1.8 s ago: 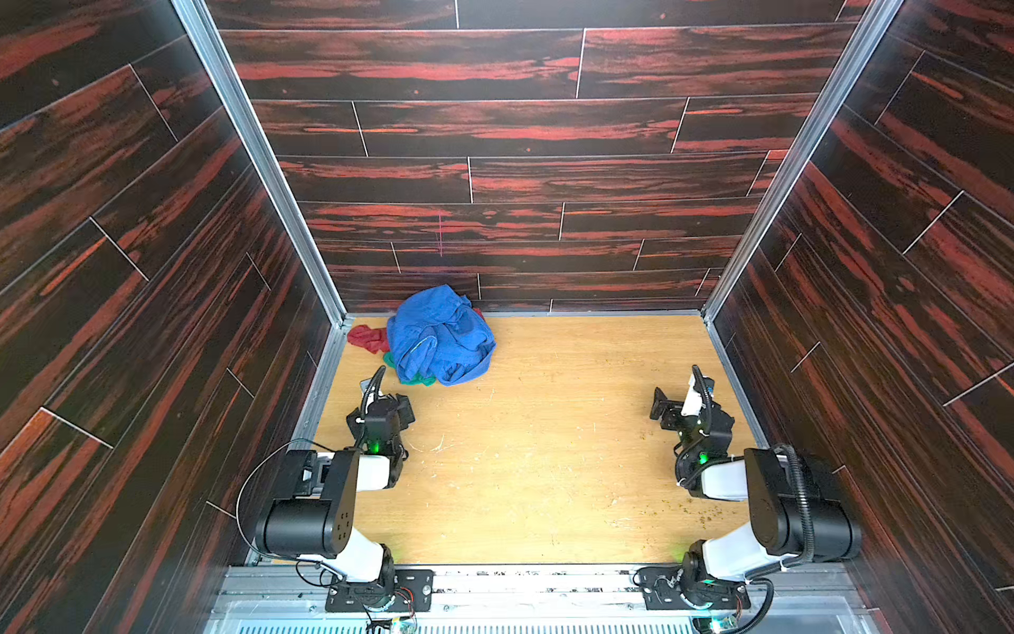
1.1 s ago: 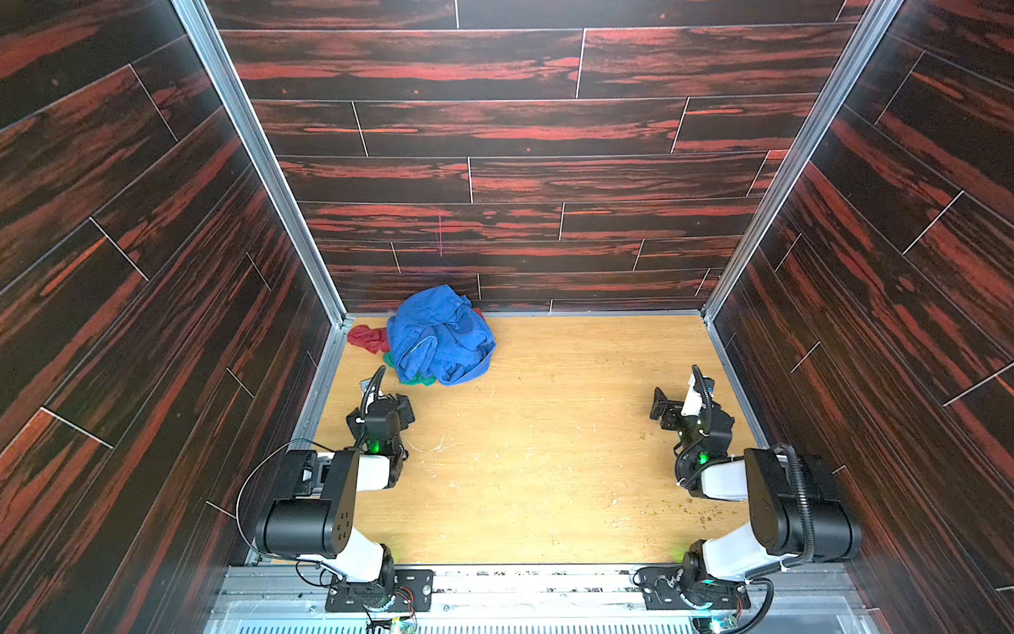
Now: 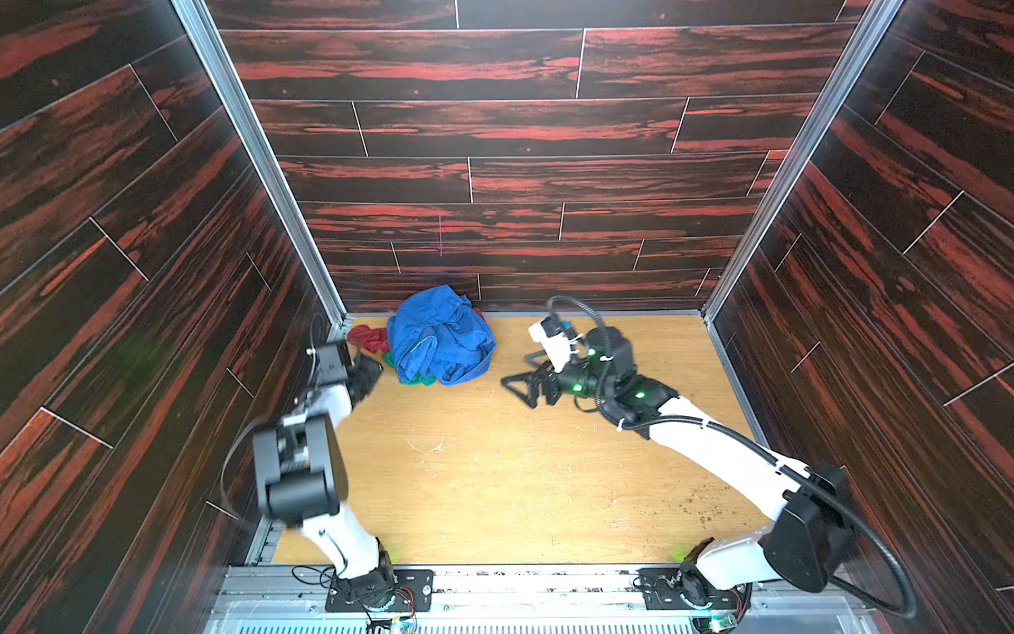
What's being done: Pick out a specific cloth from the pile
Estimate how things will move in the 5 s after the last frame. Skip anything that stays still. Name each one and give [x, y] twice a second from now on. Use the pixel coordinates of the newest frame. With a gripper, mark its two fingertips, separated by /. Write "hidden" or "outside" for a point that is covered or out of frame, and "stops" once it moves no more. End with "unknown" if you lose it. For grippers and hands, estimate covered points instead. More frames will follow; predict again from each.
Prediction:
green cloth: [415, 365] [415, 365] [415, 365] [443, 321] [471, 277] [539, 303] [594, 381] [615, 412] [613, 412] [613, 412] [627, 385]
robot's left gripper: [373, 373]/[379, 363] [381, 363]/[384, 354] [390, 357]/[391, 356] [378, 318]/[378, 317] [407, 176]/[409, 175] [583, 226]/[584, 225] [561, 348]/[592, 348] [495, 415]/[530, 428] [493, 410]/[530, 421] [491, 405]/[528, 415] [488, 402]/[525, 412]
robot's right gripper: [500, 383]/[522, 362] [492, 401]/[511, 377] [492, 402]/[511, 377] [499, 393]/[522, 372] [547, 373]/[576, 370] [617, 371]/[653, 374] [626, 391]/[663, 398] [633, 391]/[659, 405] [641, 380]/[665, 389] [636, 382]/[648, 384] [638, 330]/[639, 330]

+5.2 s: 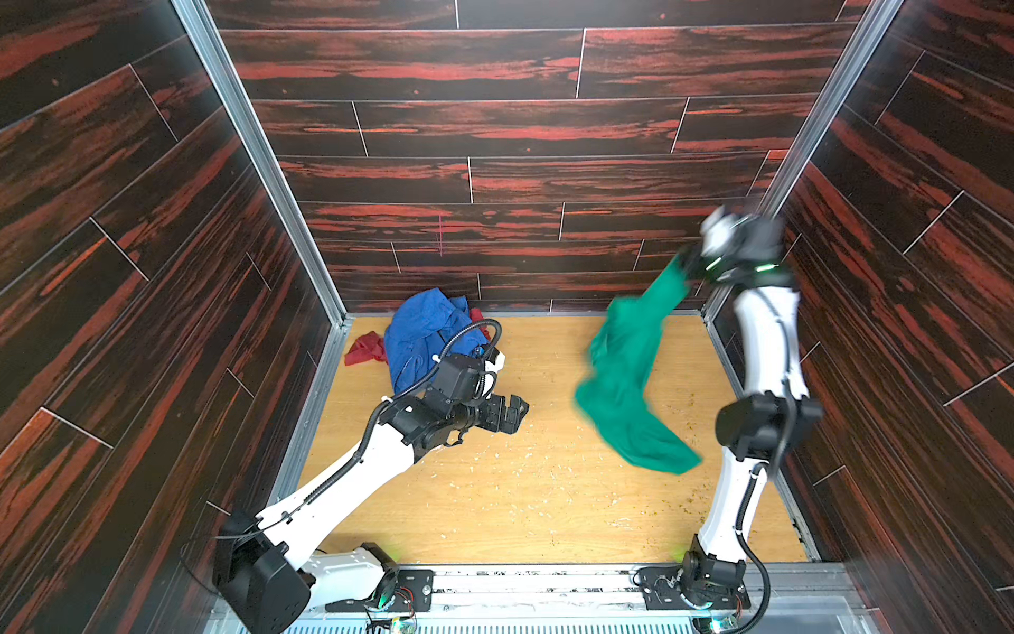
green cloth: [634, 371] [735, 257] [680, 301] [647, 338] [646, 352] [648, 361] [648, 376] [650, 377] [659, 377] stops
robot's left gripper: [490, 398]/[527, 408] [492, 398]/[529, 408] [492, 399]/[528, 409] [507, 400]/[540, 413] [509, 400]/[542, 412] [512, 402]/[545, 415] [519, 401]/[551, 413] [522, 403]/[555, 416] [527, 403]/[559, 417] [531, 404]/[562, 419] [525, 410]/[557, 427]
robot's right gripper: [679, 256]/[680, 256] [764, 146]/[765, 147] [748, 153]/[749, 153] [743, 215]/[744, 216] [647, 242]/[648, 242] [689, 299]/[689, 299] [666, 354]/[667, 354] [627, 371]/[627, 372] [627, 364]/[653, 373] [695, 376]/[715, 397] [705, 386]/[720, 404]

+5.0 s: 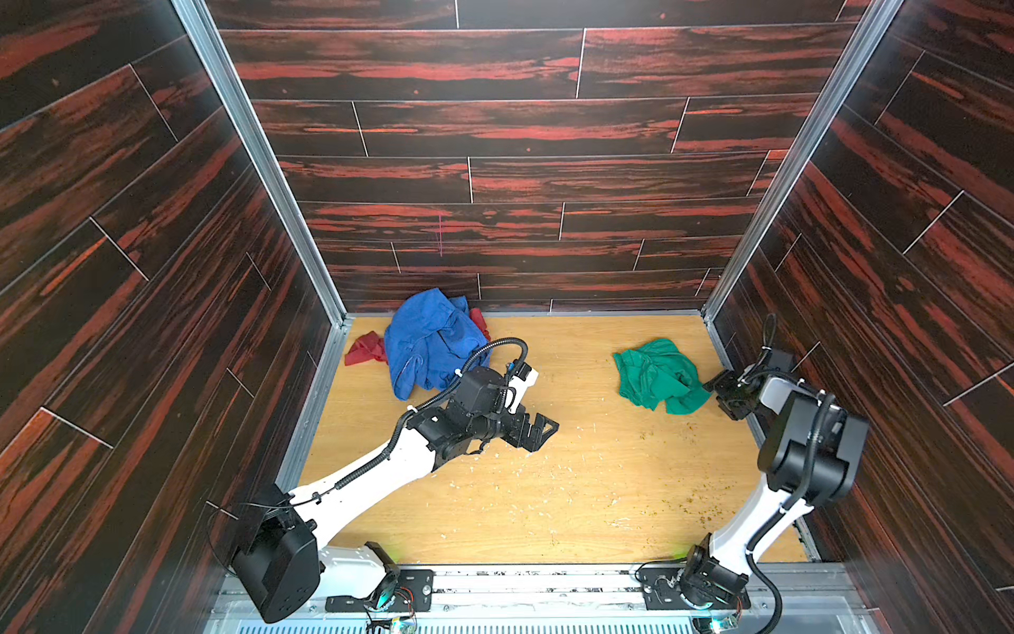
robot's left gripper: [525, 410]/[557, 427] [524, 410]/[556, 428] [525, 411]/[556, 428] [521, 409]/[553, 428] [521, 410]/[553, 428] [522, 412]/[554, 431] [521, 413]/[552, 431] [519, 414]/[551, 433] [518, 412]/[550, 431] [509, 411]/[542, 430] [503, 402]/[538, 421]
robot's right gripper: [705, 386]/[720, 404] [710, 379]/[723, 393] [704, 393]/[717, 407] [687, 396]/[696, 408] [694, 400]/[694, 401] [680, 403]/[689, 414] [682, 407]/[683, 407] [701, 379]/[701, 380] [666, 338]/[667, 339] [631, 365]/[632, 366] [648, 351]/[656, 357]

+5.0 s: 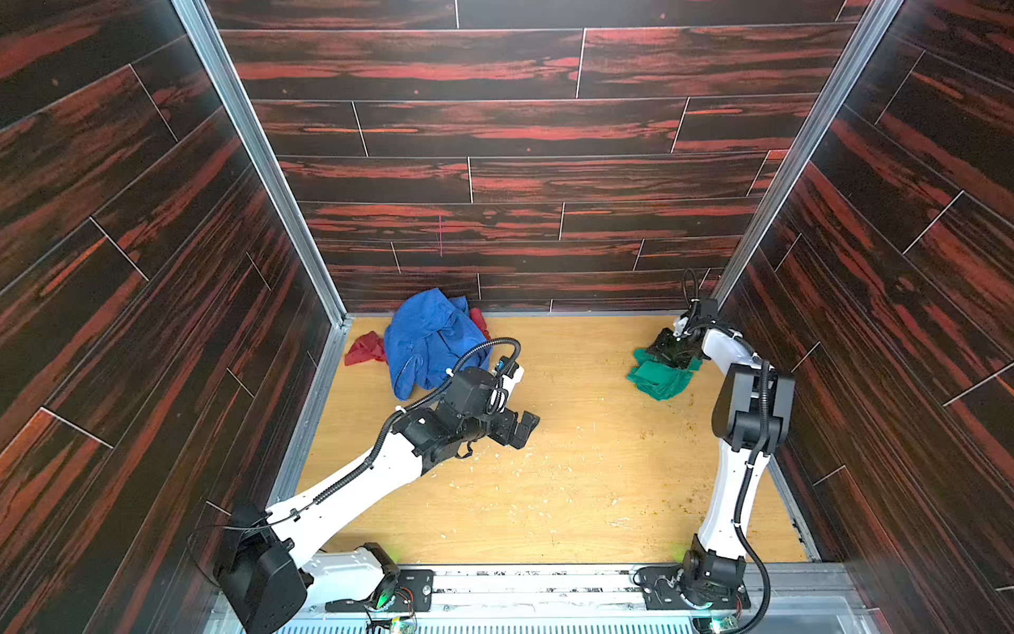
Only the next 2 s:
robot's left gripper: [502, 400]/[537, 420] [473, 382]/[511, 399] [422, 373]/[465, 379] [372, 391]/[417, 385] [341, 427]/[382, 413]
robot's right gripper: [647, 350]/[656, 358] [646, 330]/[664, 343] [657, 303]/[680, 318] [672, 365]/[696, 384] [674, 413]/[704, 426]

